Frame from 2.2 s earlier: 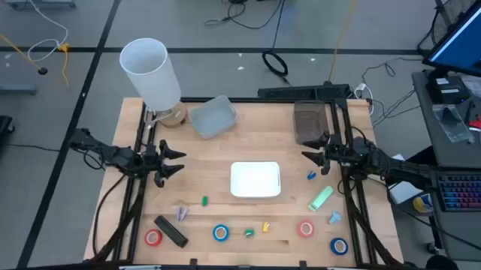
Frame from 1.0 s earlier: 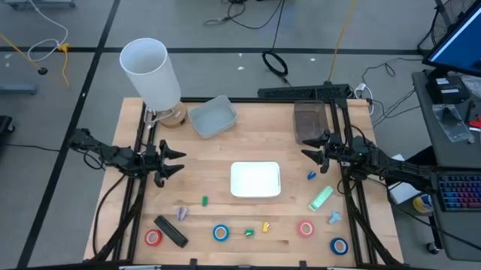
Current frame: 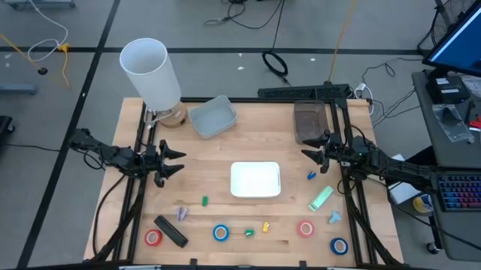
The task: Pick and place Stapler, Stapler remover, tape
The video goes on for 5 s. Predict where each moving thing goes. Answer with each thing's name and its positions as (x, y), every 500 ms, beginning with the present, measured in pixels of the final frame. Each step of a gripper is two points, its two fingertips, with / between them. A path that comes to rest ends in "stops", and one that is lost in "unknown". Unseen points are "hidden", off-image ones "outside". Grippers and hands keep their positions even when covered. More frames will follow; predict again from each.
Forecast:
robot's left gripper: (186, 155)/(185, 166) (186, 155)/(185, 166) (186, 155)/(185, 166) (185, 151)/(186, 163) (186, 153)/(185, 164) (191, 162)/(192, 173) (193, 180)/(194, 192) (179, 197)/(177, 210) (168, 209)/(165, 223) (169, 224)/(163, 238) (173, 227)/(165, 240)

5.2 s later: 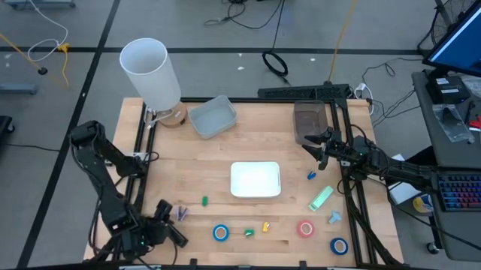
black stapler: (171, 232) (171, 232) (171, 232) (171, 232) (172, 232) (172, 231) (174, 230) (174, 231) (179, 232) (189, 230) (210, 198)
robot's left gripper: (175, 224)/(168, 237) (172, 224)/(165, 235) (171, 222)/(164, 233) (171, 219)/(164, 230) (171, 219)/(165, 230) (170, 219)/(164, 231) (167, 222)/(163, 228) (169, 221)/(165, 227) (171, 224)/(167, 230) (184, 223)/(181, 230) (217, 183)/(215, 190)

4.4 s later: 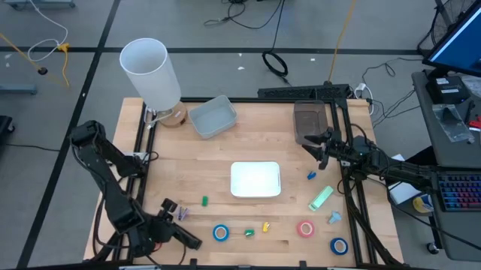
black stapler: (185, 236) (205, 204) (226, 172) (239, 148) (239, 139) (238, 140) (241, 143) (243, 143) stops
robot's left gripper: (178, 226)/(175, 233) (210, 191)/(208, 198) (230, 157)/(229, 163) (228, 138)/(228, 144) (230, 135)/(231, 141) (227, 135)/(229, 141) (231, 137)/(232, 143) (233, 137)/(235, 143) stops
robot's right gripper: (303, 145)/(305, 137) (302, 152)/(302, 144) (304, 157)/(302, 147) (288, 157)/(288, 145) (263, 156)/(264, 143) (253, 152)/(255, 137) (246, 153)/(247, 138) (247, 152)/(247, 137) stops

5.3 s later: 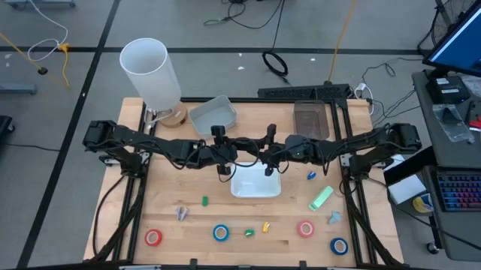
black stapler: (247, 144) (253, 133) (259, 123) (280, 115) (305, 107) (309, 107) (308, 107) (309, 110) (314, 112) (320, 112) (320, 113)
robot's left gripper: (236, 139)/(237, 146) (234, 134)/(237, 146) (224, 124)/(230, 136) (211, 130)/(217, 140) (207, 135)/(214, 145) (215, 140)/(221, 151) (215, 140)/(221, 152) (215, 140)/(221, 152) (216, 141)/(221, 153) stops
robot's right gripper: (248, 149)/(248, 142) (249, 145)/(250, 139) (256, 133)/(258, 127) (284, 108)/(289, 104) (307, 108)/(314, 106) (308, 109)/(315, 108) (306, 111)/(312, 109) (307, 113)/(313, 111) (317, 120)/(323, 119) stops

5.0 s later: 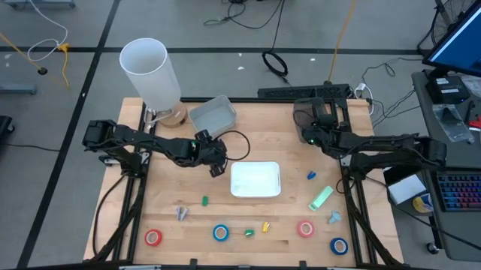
black stapler: (320, 113) (319, 119) stops
robot's left gripper: (218, 144)/(223, 156) (218, 146)/(223, 158) (218, 146)/(223, 158) (218, 146)/(223, 158) (219, 153)/(223, 165) (221, 171)/(224, 184) (223, 176)/(226, 190) (223, 176)/(227, 189) (223, 176)/(227, 189) (227, 175)/(231, 189) (222, 173)/(224, 188)
robot's right gripper: (317, 117)/(323, 117) (317, 121)/(323, 121) (313, 122)/(321, 122) (311, 119)/(318, 118) (299, 127)/(303, 124) (298, 171)/(297, 167) (311, 196)/(309, 194) (312, 203)/(312, 203) (314, 201)/(314, 201) (325, 191)/(325, 191) (327, 193)/(325, 189)

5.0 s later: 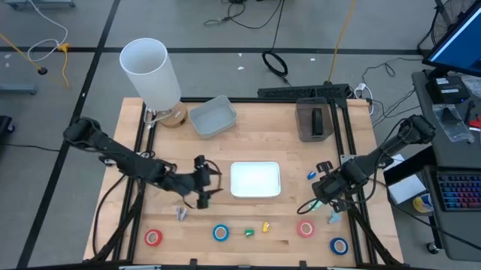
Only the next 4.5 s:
robot's left gripper: (222, 173)/(224, 188) (204, 166)/(205, 180) (199, 166)/(198, 179) (200, 155)/(200, 167) (195, 156)/(194, 169) (190, 156)/(189, 170) stops
robot's right gripper: (327, 193)/(325, 189) (329, 197)/(326, 188) (331, 197)/(329, 188) (334, 196)/(332, 186) (333, 196)/(331, 186) (335, 199)/(331, 190) (335, 194)/(331, 185) (342, 198)/(341, 188) (339, 199)/(343, 191) (330, 196)/(340, 195)

